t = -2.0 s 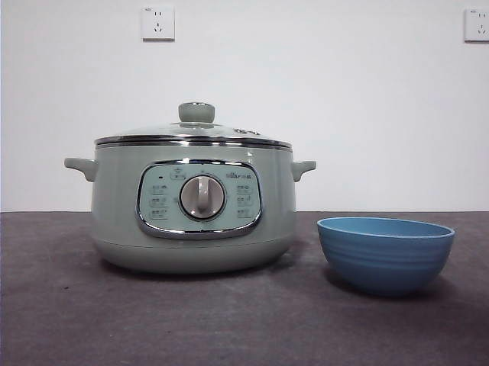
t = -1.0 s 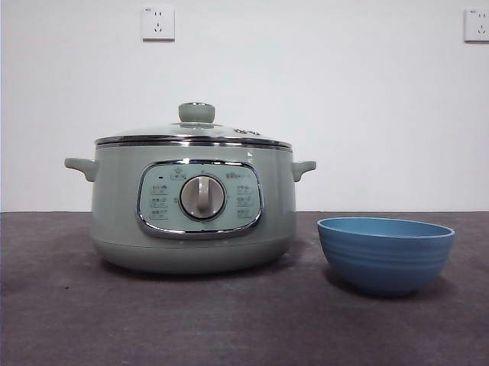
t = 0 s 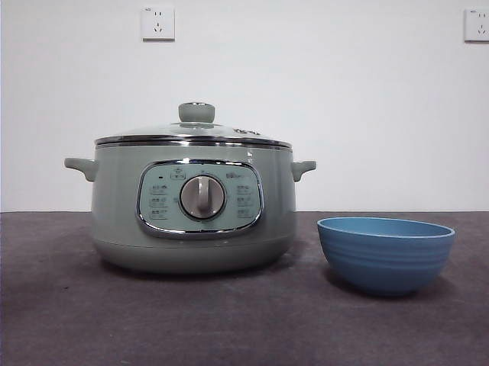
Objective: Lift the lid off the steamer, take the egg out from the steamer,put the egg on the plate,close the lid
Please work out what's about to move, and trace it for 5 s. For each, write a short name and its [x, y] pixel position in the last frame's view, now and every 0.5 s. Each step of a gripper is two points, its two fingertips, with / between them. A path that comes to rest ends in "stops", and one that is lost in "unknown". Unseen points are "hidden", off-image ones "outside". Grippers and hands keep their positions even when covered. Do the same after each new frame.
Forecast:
glass lid with green knob: [193, 133] [193, 133] [193, 133] [193, 133] [193, 133] [193, 133] [193, 133] [193, 133] [193, 133] [192, 117] [190, 75]
left gripper: outside outside outside outside [160, 75]/[205, 58] [174, 102]/[219, 92] [182, 121]/[225, 113] [187, 120]/[218, 114] [190, 120]/[214, 115] [188, 102]/[212, 98] [183, 55]/[209, 51]

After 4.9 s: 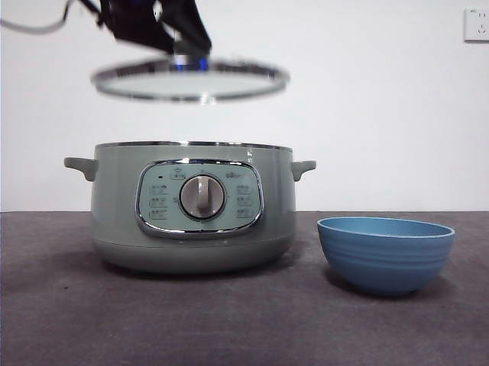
brown egg: hidden hidden hidden hidden hidden hidden hidden [294, 5] [347, 7] [380, 164] [375, 225]
right gripper: outside [397, 0]/[424, 15] [327, 0]/[367, 26] [210, 43]/[272, 76] [159, 138]/[227, 155] [162, 184]/[231, 192] [171, 205]/[226, 211] [238, 70]/[281, 79] [318, 15]/[358, 22] [350, 177]/[394, 173] [350, 238]/[391, 237]

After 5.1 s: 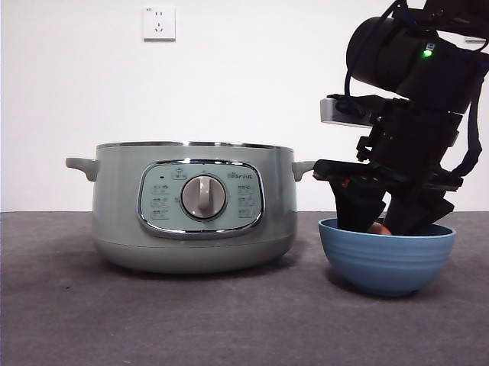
glass lid with green knob: hidden hidden hidden [138, 11] [176, 69] [191, 115] [195, 122] [196, 129] [194, 132] stops
left gripper: outside outside outside outside [172, 42]/[203, 40] [189, 93]/[217, 92] [192, 102]/[220, 100] [190, 114]/[219, 112] [188, 119]/[216, 116] [183, 120]/[213, 117] [165, 84]/[211, 75]
right gripper: [349, 254]/[390, 253] [351, 266]/[392, 266] [342, 246]/[382, 246] outside outside outside outside outside outside outside outside

